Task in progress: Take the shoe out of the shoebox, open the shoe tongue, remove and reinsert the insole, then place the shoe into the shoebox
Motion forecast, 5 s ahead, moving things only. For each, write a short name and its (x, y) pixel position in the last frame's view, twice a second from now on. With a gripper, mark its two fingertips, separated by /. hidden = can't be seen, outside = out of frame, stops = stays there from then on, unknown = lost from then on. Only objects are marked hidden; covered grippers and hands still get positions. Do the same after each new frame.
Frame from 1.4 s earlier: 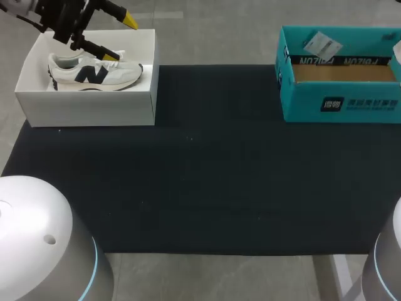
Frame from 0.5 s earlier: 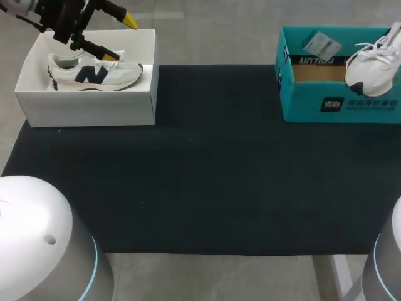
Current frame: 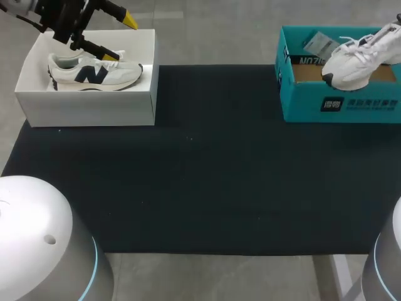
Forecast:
white sneaker with dark toe tip: (366, 59) (364, 54) (363, 49) (362, 44) (359, 55) (358, 70) (356, 84) (356, 89) stops
robot's right gripper: outside outside outside outside outside outside outside outside (396, 87)/outside (385, 64)/outside (384, 47)/outside

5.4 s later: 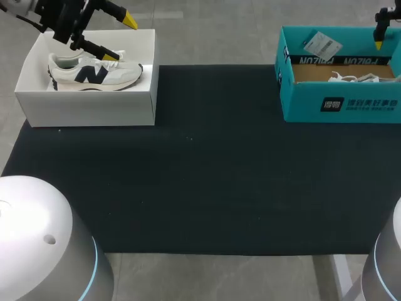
robot's left gripper: (136, 30)/(120, 58) (131, 36)/(114, 58) (104, 33)/(82, 46) (86, 36)/(59, 43) (77, 40)/(50, 45) (79, 37)/(52, 42) (67, 46)/(40, 44) (60, 52)/(45, 52) (54, 53)/(41, 53) (54, 58)/(43, 58) (57, 62)/(47, 62)

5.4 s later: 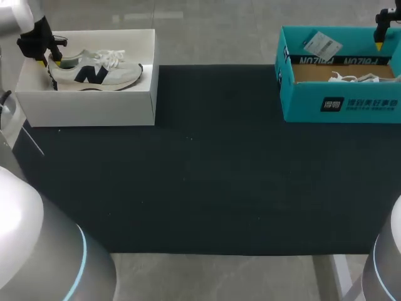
white sneaker with black N logo: (93, 72) (93, 73) (91, 62) (84, 44) (72, 15) (67, 5) (66, 6) (73, 14) (88, 33) (106, 54) (136, 82)
robot's left gripper: (58, 66)/(48, 66) (55, 70)/(51, 70) (53, 62)/(50, 62) (44, 42)/(41, 42) (26, 10)/(23, 10) outside outside (21, 6)/(17, 6) (31, 31)/(27, 31) (49, 52)/(45, 52) (77, 78)/(73, 78)

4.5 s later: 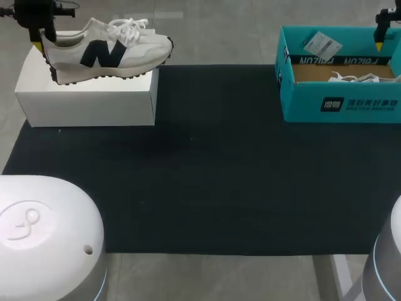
white sneaker with black N logo: (104, 53) (134, 80) (164, 105) (193, 117) (220, 127) (241, 135) (241, 134) (241, 148) (242, 168) (246, 172) (247, 175)
robot's left gripper: (47, 50)/(44, 50) (75, 76)/(71, 76) (100, 96)/(96, 96) (127, 109)/(123, 109) (160, 118)/(156, 118) (181, 127)/(177, 127) (181, 125)/(177, 125) (183, 136)/(180, 135) (187, 159)/(184, 159) (196, 165)/(193, 165) (199, 172)/(190, 171)

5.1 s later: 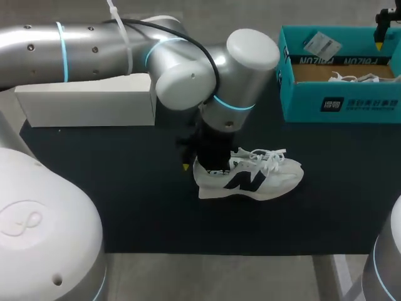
robot's left gripper: (203, 170)/(189, 169) (205, 152)/(174, 159) (189, 134)/(165, 151) (183, 132)/(159, 154) (182, 133)/(158, 156) (176, 130)/(163, 155) (170, 127)/(167, 150) (169, 140)/(167, 164) (170, 152)/(169, 176) (188, 166)/(190, 190) (202, 169)/(204, 192)

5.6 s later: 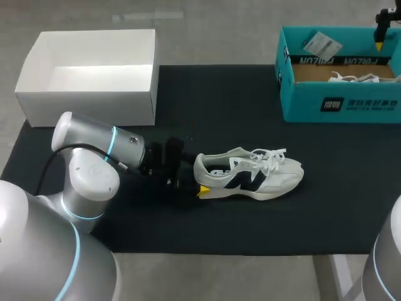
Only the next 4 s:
robot's left gripper: (207, 168)/(210, 191) (206, 165)/(207, 184) (204, 164)/(204, 183) stops
robot's right gripper: (379, 49)/outside (379, 49)/outside (379, 49)/outside (379, 49)/outside (379, 49)/outside (379, 49)/outside (365, 52)/(399, 53) (331, 73)/(367, 76) (299, 98)/(333, 100)

